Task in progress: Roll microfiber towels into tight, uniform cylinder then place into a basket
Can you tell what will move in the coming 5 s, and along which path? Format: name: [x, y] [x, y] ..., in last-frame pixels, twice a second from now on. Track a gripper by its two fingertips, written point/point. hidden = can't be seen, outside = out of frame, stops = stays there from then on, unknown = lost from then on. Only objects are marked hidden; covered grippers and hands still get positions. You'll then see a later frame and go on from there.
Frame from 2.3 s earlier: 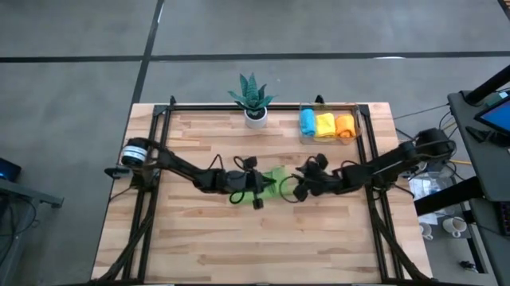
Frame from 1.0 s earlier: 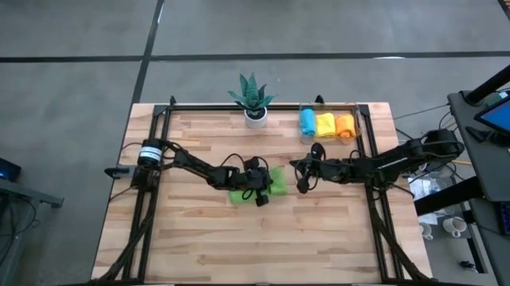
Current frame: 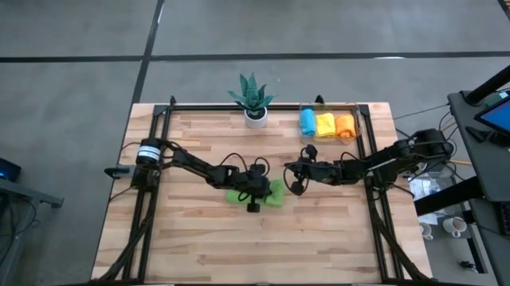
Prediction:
green microfiber towel: [256, 192] [256, 192] [257, 189] [257, 189] [259, 189] [266, 189] [270, 188] [274, 188] [278, 186] [280, 184] [281, 184]
robot's left gripper: [271, 194]/[271, 194] [271, 193]/[271, 193] [273, 186]/[273, 186] [272, 186]/[272, 186] [272, 186]/[272, 186] [279, 183]/[279, 183] [283, 186]/[283, 187] [288, 173]/[288, 173] [295, 179]/[295, 179] [293, 190]/[293, 190] [291, 192]/[291, 192]
robot's right gripper: [284, 165]/[284, 165] [287, 178]/[288, 176] [283, 181]/[290, 177] [275, 189]/[282, 185] [280, 187]/[281, 187] [292, 185]/[292, 185] [301, 178]/[302, 178] [300, 177]/[300, 177] stops

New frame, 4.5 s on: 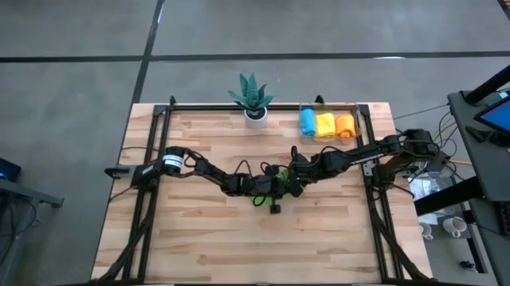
green microfiber towel: [280, 184] [281, 184] [284, 182] [289, 180] [290, 181] [287, 183] [285, 185] [283, 187] [282, 189] [277, 192] [273, 194]
robot's left gripper: [293, 190]/[293, 190] [291, 192]/[291, 192] [291, 189]/[291, 189] [288, 187]/[288, 187] [289, 188]/[289, 188] [289, 188]/[289, 188] [289, 188]/[289, 188] [290, 188]/[290, 188] [289, 187]/[289, 187] [275, 185]/[275, 185] [254, 195]/[254, 195]
robot's right gripper: [298, 177]/[298, 177] [297, 177]/[297, 177] [303, 175]/[303, 175] [311, 175]/[311, 175] [313, 173]/[313, 173] [301, 172]/[301, 172] [296, 175]/[296, 175] [293, 178]/[295, 175] [290, 181]/[294, 176] [286, 181]/[290, 176] [285, 181]/[288, 176]

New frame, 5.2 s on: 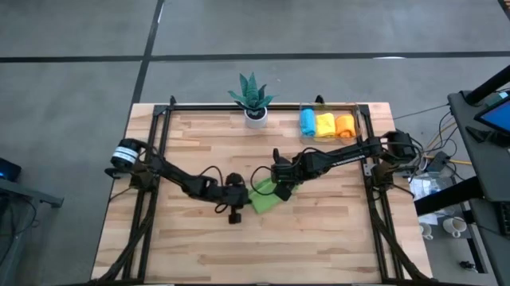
green microfiber towel: [273, 194] [273, 190] [272, 188] [270, 191] [270, 191] [268, 188] [267, 188] [267, 188] [266, 188] [264, 189] [262, 189]
robot's left gripper: [253, 202]/[253, 202] [253, 201]/[253, 201] [253, 194]/[253, 194] [247, 200]/[247, 200] [248, 203]/[248, 203] [246, 193]/[246, 193] [241, 202]/[241, 202] [261, 190]/[261, 190] [268, 189]/[268, 189] [264, 185]/[264, 185] [264, 183]/[264, 183]
robot's right gripper: [284, 181]/[287, 176] [283, 181]/[287, 176] [283, 181]/[286, 177] [283, 181]/[285, 177] [282, 181]/[285, 177] [279, 182]/[282, 178] [278, 183]/[281, 179] [277, 182]/[280, 179] [278, 183]/[280, 179] [273, 183]/[276, 180] [264, 188]/[266, 185]

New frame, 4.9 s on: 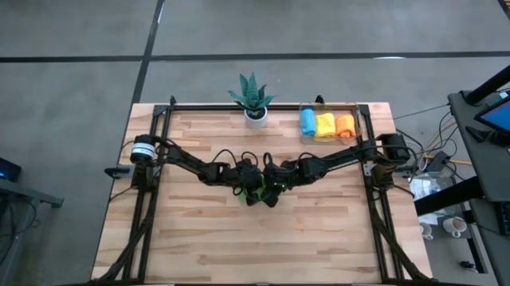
green microfiber towel: [262, 189] [263, 187] [268, 183] [270, 180] [270, 180] [270, 180] [270, 180] [269, 181] stops
robot's left gripper: [264, 183]/[264, 183] [264, 183]/[264, 183] [264, 181]/[264, 181] [264, 181]/[264, 181] [265, 181]/[265, 181] [269, 180]/[269, 180] [282, 179]/[282, 179] [292, 183]/[292, 183] [287, 183]/[287, 183] [282, 184]/[282, 184] [275, 173]/[275, 173]
robot's right gripper: [266, 188]/[269, 185] [258, 184]/[260, 181] [291, 170]/[294, 167] [292, 178]/[298, 175] [288, 182]/[293, 178] [290, 176]/[290, 176] [288, 175]/[289, 175] [288, 182]/[288, 182] [283, 180]/[283, 180] stops

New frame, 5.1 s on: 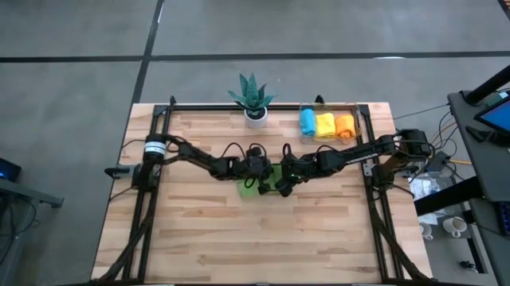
green microfiber towel: [265, 181] [268, 179] [270, 177] [271, 177] [271, 177] [271, 177] [272, 177] [273, 177] [276, 179] stops
robot's left gripper: [275, 170]/[275, 170] [272, 165]/[272, 165] [269, 167]/[269, 167] [270, 169]/[270, 169] [263, 170]/[263, 170] [250, 183]/[250, 183] [257, 186]/[257, 186] [256, 186]/[256, 186] [254, 188]/[254, 188] [256, 182]/[256, 182] [257, 182]/[257, 182]
robot's right gripper: [283, 179]/[283, 179] [284, 178]/[284, 178] [302, 167]/[302, 167] [297, 167]/[297, 167] [294, 167]/[294, 167] [293, 167]/[293, 167] [291, 167]/[291, 167] [290, 169]/[290, 169] [305, 169]/[305, 169] [304, 179]/[304, 179] [298, 183]/[298, 183]

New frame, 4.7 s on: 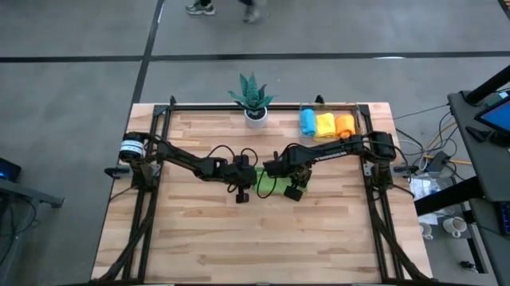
robot's left gripper: [256, 182]/[256, 182] [257, 182]/[257, 182] [255, 183]/[255, 183] [257, 181]/[257, 181] [265, 182]/[265, 182] [287, 181]/[287, 181] [291, 184]/[291, 184] [292, 184]/[292, 184] [289, 182]/[289, 182] stops
robot's right gripper: [303, 182]/[303, 182] [295, 183]/[295, 183] [297, 182]/[297, 182] [299, 178]/[299, 178] [298, 175]/[298, 175] [296, 174]/[297, 174] [298, 174]/[298, 174] [296, 181]/[296, 180] [286, 180]/[286, 180] [283, 181]/[284, 178] [284, 183]/[284, 175]

